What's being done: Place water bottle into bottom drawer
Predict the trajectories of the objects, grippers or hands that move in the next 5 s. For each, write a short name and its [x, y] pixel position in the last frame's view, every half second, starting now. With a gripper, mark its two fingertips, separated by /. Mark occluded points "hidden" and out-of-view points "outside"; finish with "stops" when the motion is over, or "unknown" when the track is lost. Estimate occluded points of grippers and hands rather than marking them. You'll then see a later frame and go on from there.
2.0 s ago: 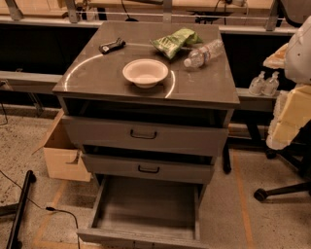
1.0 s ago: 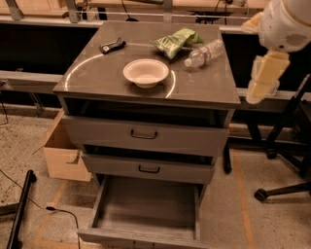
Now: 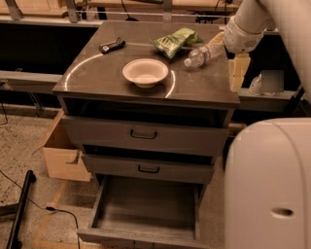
robot gripper with yellow fingers: [210, 42]/[234, 90] [211, 37]/[235, 86] [219, 28]/[244, 81] [224, 18]/[249, 74] [219, 8]/[249, 64] [211, 8]/[245, 58] [203, 9]/[242, 53] [196, 16]/[235, 56] [191, 22]/[231, 57] [187, 30]/[227, 61] [185, 40]/[222, 66]

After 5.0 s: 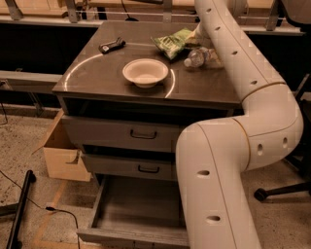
clear plastic water bottle: [205, 53] [206, 53] [208, 53] [213, 51] [217, 49] [216, 53] [214, 57] [211, 72] [208, 87] [204, 101] [198, 114]
robot gripper with yellow fingers: [185, 40]/[222, 66] [194, 48]/[214, 64] [198, 47]/[216, 62] [203, 45]/[219, 62] [208, 43]/[223, 62] [205, 47]/[221, 67] [202, 51]/[219, 71] [198, 65]/[218, 85] [194, 79]/[218, 98] [189, 93]/[216, 112] [184, 107]/[211, 125]

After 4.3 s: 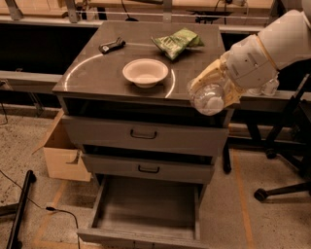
clear plastic water bottle: [206, 96] [200, 110] [195, 123] [179, 142] [141, 177] [130, 191] [127, 193] [138, 194] [146, 195] [151, 197] [152, 201]
robot gripper with yellow fingers: [191, 89]/[218, 107] [186, 103]/[213, 121] [180, 117]/[208, 134] [165, 136]/[191, 154] [130, 169]/[153, 188] [120, 186]/[139, 202] [117, 188]/[135, 204] [129, 189]/[146, 205] [138, 190]/[153, 205] [143, 192]/[157, 206] [144, 196]/[157, 211]

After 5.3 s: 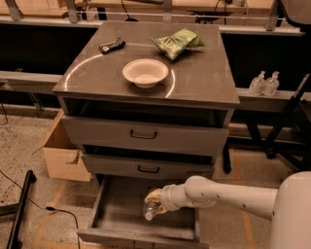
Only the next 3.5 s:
clear plastic water bottle: [152, 204] [154, 206] [155, 207] [154, 207] [148, 210] [143, 214] stops
robot gripper with yellow fingers: [145, 199]/[156, 213] [147, 202]/[158, 215] [148, 203]/[159, 216] [148, 202]/[158, 217] [147, 196]/[161, 222] [150, 194]/[165, 224] [160, 201]/[167, 215] [171, 206]/[173, 211]

